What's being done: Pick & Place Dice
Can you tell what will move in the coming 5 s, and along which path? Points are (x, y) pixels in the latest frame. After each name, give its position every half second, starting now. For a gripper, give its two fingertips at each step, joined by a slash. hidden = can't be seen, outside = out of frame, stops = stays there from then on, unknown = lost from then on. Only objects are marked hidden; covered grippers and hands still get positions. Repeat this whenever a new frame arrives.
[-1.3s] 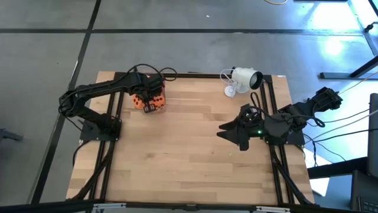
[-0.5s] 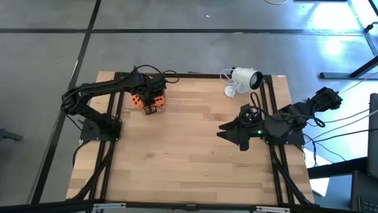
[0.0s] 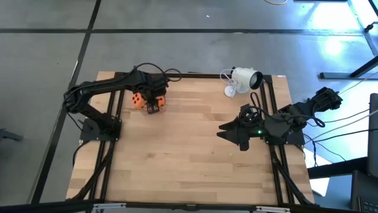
robot's left gripper: (153, 97)/(155, 103) (158, 94)/(160, 100) (174, 95)/(175, 100) (158, 100)/(159, 105) (154, 108)/(154, 114) stops
robot's right gripper: (217, 134)/(219, 127) (217, 134)/(219, 127) (234, 120)/(238, 115) (239, 126)/(244, 121) (237, 132)/(244, 125) (235, 150)/(242, 143) (231, 156)/(238, 150) (229, 160)/(235, 153) (227, 160)/(232, 153) (228, 159)/(231, 154) (228, 157)/(230, 155)

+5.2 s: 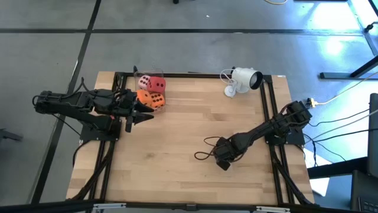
tiny yellow-green die: hidden hidden hidden hidden hidden (206, 134) (202, 118) stops
robot's left gripper: (154, 111)/(154, 117) (155, 111)/(154, 117) (159, 105)/(159, 111) (164, 105)/(165, 110) (169, 106)/(169, 110) (175, 111)/(175, 118) (187, 113)/(187, 125) (198, 112)/(198, 124) (201, 113)/(201, 125) stops
robot's right gripper: (228, 156)/(229, 155) (227, 156)/(228, 154) (221, 155)/(223, 154) (221, 154)/(222, 153) (216, 149)/(217, 149) (206, 133)/(206, 133) (202, 115)/(202, 116) (199, 116)/(199, 116) stops

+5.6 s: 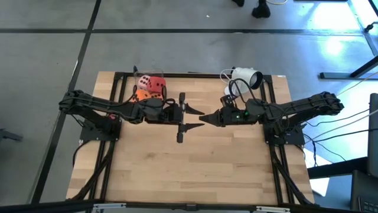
tiny yellow-green die: (200, 118) (200, 120) (199, 120) (199, 119) (198, 121) (178, 98) hidden hidden hidden hidden hidden
robot's left gripper: (204, 115)/(204, 124) (203, 120)/(203, 121) (203, 121)/(202, 122) (202, 121)/(202, 122) (198, 119)/(198, 120) (179, 97)/(179, 98) (159, 76)/(160, 77) (149, 78)/(149, 78) (142, 82)/(142, 82) (144, 87)/(144, 87) (145, 87)/(146, 87)
robot's right gripper: (199, 118)/(199, 118) (199, 118)/(199, 118) (198, 118)/(198, 118) (198, 115)/(198, 116) (199, 112)/(198, 112) (198, 122)/(200, 122) (201, 131)/(203, 129) (202, 134)/(204, 132) stops

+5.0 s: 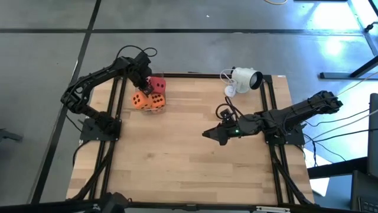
robot's left gripper: (145, 87)/(146, 87) (145, 87)/(146, 87) (144, 85)/(146, 88) (144, 83)/(148, 88) (148, 70)/(152, 74) (141, 80)/(142, 85) (145, 100)/(145, 105) (146, 105)/(146, 110) (139, 105)/(139, 110) (147, 111)/(146, 117) (148, 113)/(148, 117)
robot's right gripper: (202, 134)/(204, 133) (202, 135)/(204, 133) (202, 135)/(204, 133) (202, 135)/(204, 133) (206, 129)/(207, 127) (227, 106)/(229, 104) (235, 100)/(239, 97) (239, 102)/(243, 99) (233, 106)/(235, 104) (229, 112)/(230, 110) (229, 108)/(230, 105)

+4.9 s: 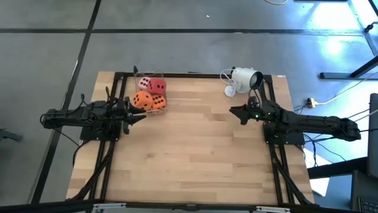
robot's left gripper: (147, 112)/(147, 117) (150, 114)/(150, 118) (150, 116)/(150, 120) (152, 120)/(152, 123) stops
robot's right gripper: (229, 110)/(231, 108) (232, 105)/(233, 102) (234, 106)/(235, 103) (234, 107)/(235, 104) (234, 110)/(236, 108) (234, 116)/(235, 112) stops

